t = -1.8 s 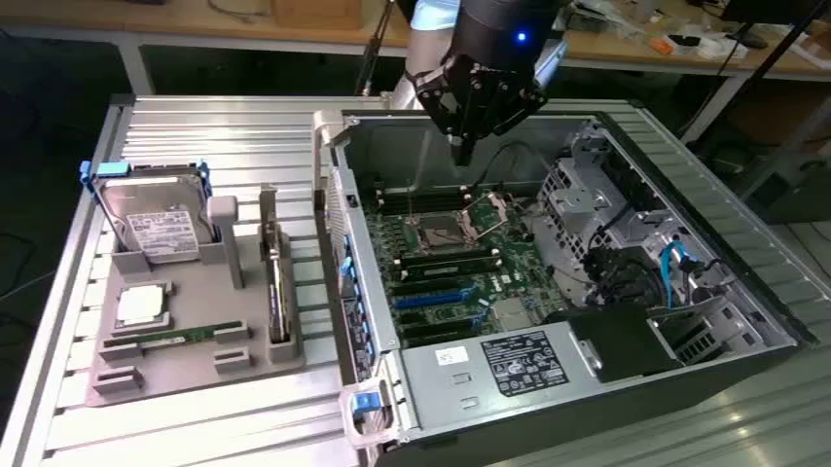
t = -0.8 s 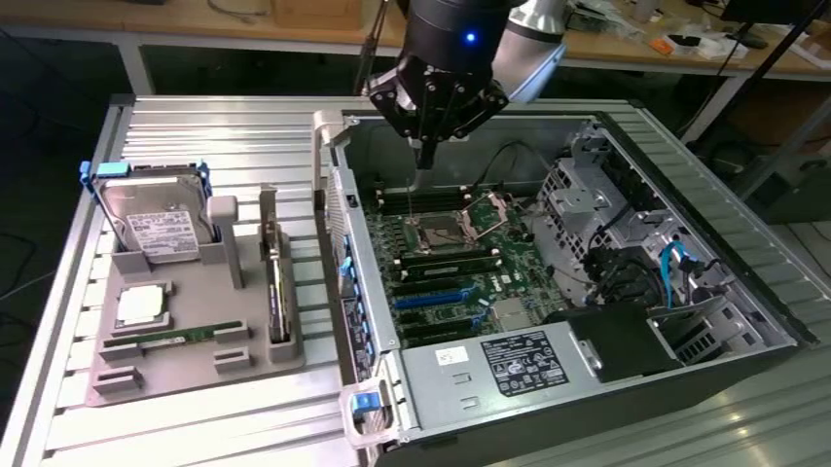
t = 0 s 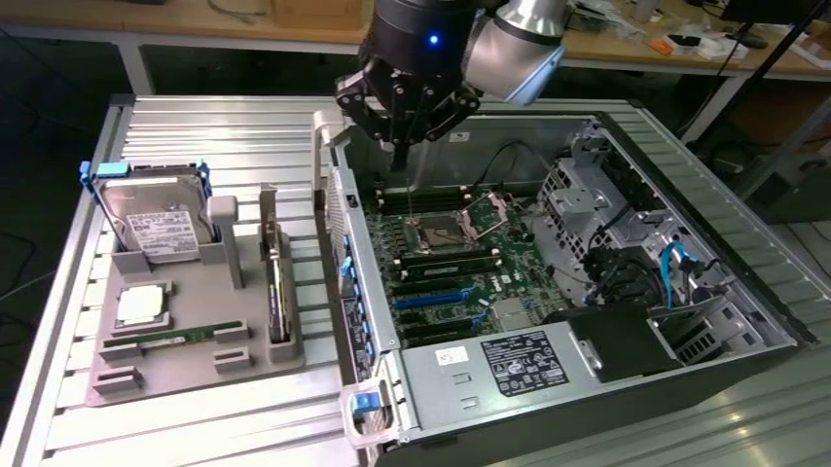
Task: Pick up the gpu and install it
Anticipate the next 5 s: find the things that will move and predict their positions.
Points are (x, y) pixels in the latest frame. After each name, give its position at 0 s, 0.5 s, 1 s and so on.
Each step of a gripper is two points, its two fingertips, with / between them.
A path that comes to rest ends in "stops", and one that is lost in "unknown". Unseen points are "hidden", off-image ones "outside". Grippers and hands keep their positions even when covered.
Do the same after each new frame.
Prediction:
gripper: (397, 163)/(396, 163) (379, 166)/(378, 166) (364, 168)/(364, 168) (347, 170)/(347, 170) (328, 173)/(328, 173) (307, 175)/(307, 175) (282, 178)/(281, 178) (261, 181)/(261, 181) (259, 181)/(258, 181) (259, 181)/(258, 181) (268, 181)/(249, 182)

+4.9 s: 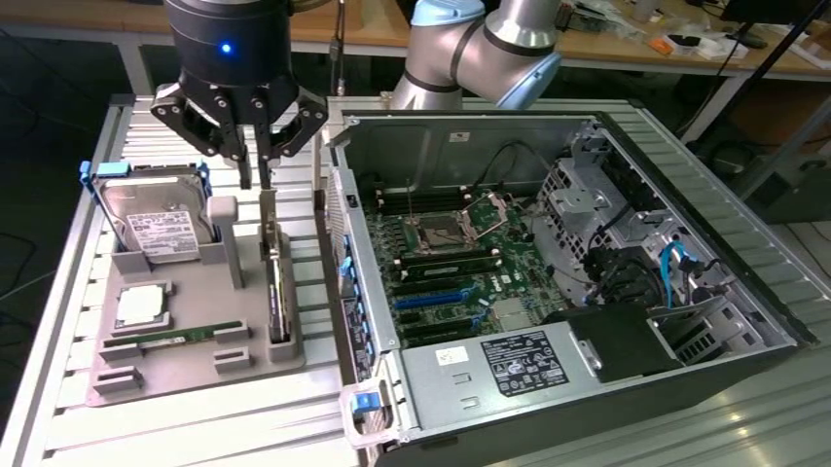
gripper: (264, 182)/(253, 182) (276, 181)/(240, 182) (279, 184)/(237, 186) (280, 193)/(238, 196) (281, 208)/(239, 212) (283, 221)/(241, 226) (286, 228)/(245, 233) (291, 234)/(251, 239) (293, 239)/(253, 244) (293, 245)/(255, 249) (294, 250)/(256, 255)

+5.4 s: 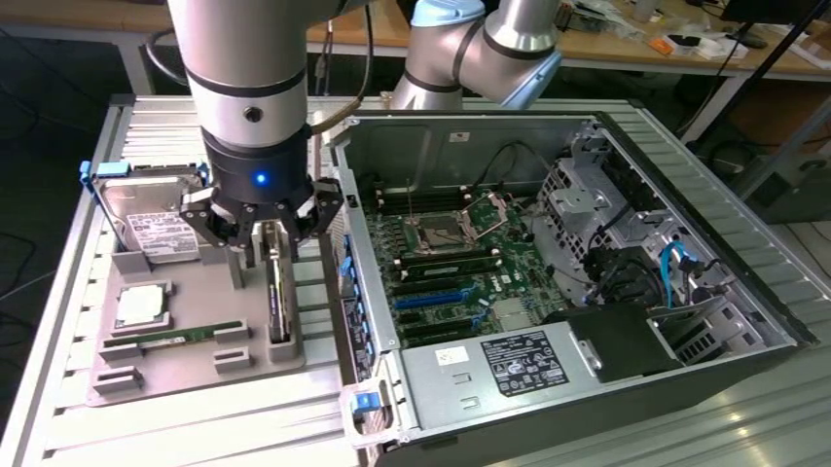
gripper: (294, 254)/(257, 259) (295, 259)/(258, 264) (295, 264)/(259, 269) (296, 269)/(260, 274) (296, 274)/(260, 279) (296, 277)/(261, 282) (296, 277)/(261, 282) (292, 279)/(266, 282) stops

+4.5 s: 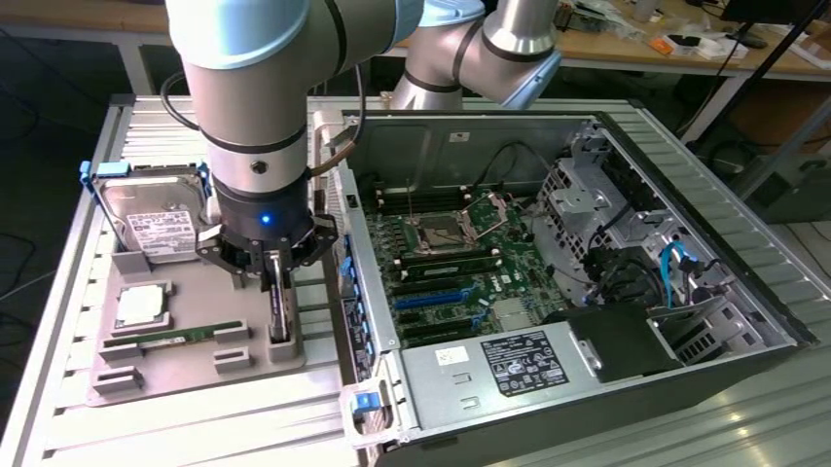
graphics card with metal bracket: (275, 278) (275, 274) (275, 270) (275, 265) (274, 259) (273, 250) (271, 236) (268, 217) (266, 197) (264, 179) (266, 167)
gripper: (287, 279)/(271, 282) (287, 279)/(271, 281) (286, 271)/(270, 274) (285, 266)/(269, 268) (285, 261)/(268, 263) (283, 251)/(267, 253) (282, 235)/(264, 237) (280, 219)/(261, 221) (277, 198)/(258, 200) (275, 179)/(255, 180) (274, 164)/(252, 165)

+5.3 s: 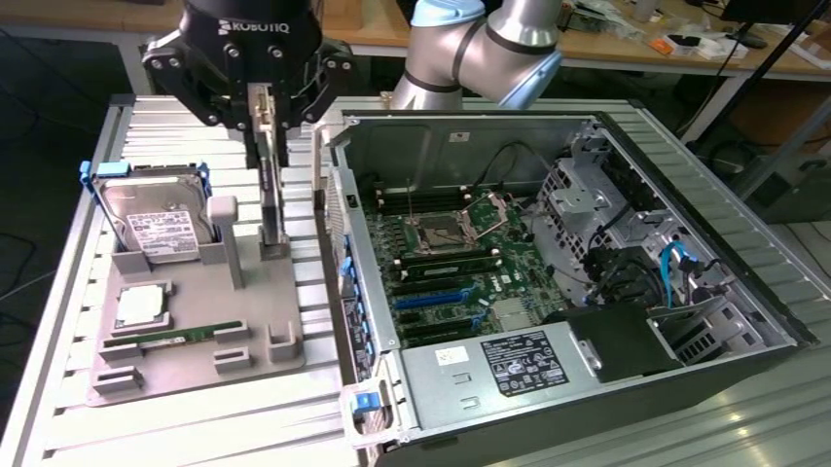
graphics card with metal bracket: (267, 160) (289, 160) (311, 159) (333, 159) (354, 158) (376, 159) (398, 159) (420, 159) (443, 160) (466, 161) (493, 161)
gripper: (280, 161)/(258, 162) (300, 159)/(279, 161) (321, 158)/(300, 160) (342, 158)/(322, 159) (362, 157)/(343, 158) (384, 155)/(366, 156) (409, 154)/(391, 155) (432, 153)/(415, 154) (457, 152)/(441, 153) (482, 151)/(466, 151) (507, 150)/(492, 150)

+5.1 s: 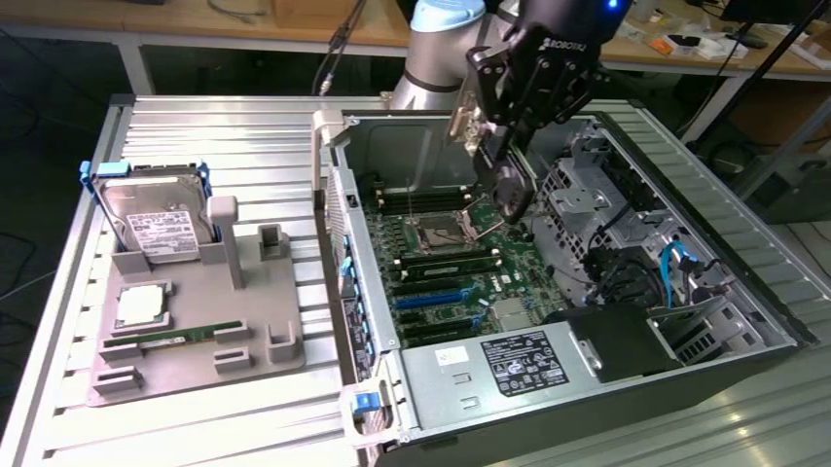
graphics card with metal bracket: (499, 161) (513, 162) (523, 164) stops
gripper: (512, 150)/(497, 150) (527, 151)/(512, 151) (542, 153)/(528, 154) (552, 154)/(538, 155) (552, 154)/(538, 155) (552, 154)/(538, 155) (552, 154)/(538, 155) (552, 155)/(538, 156) (551, 155)/(539, 158) stops

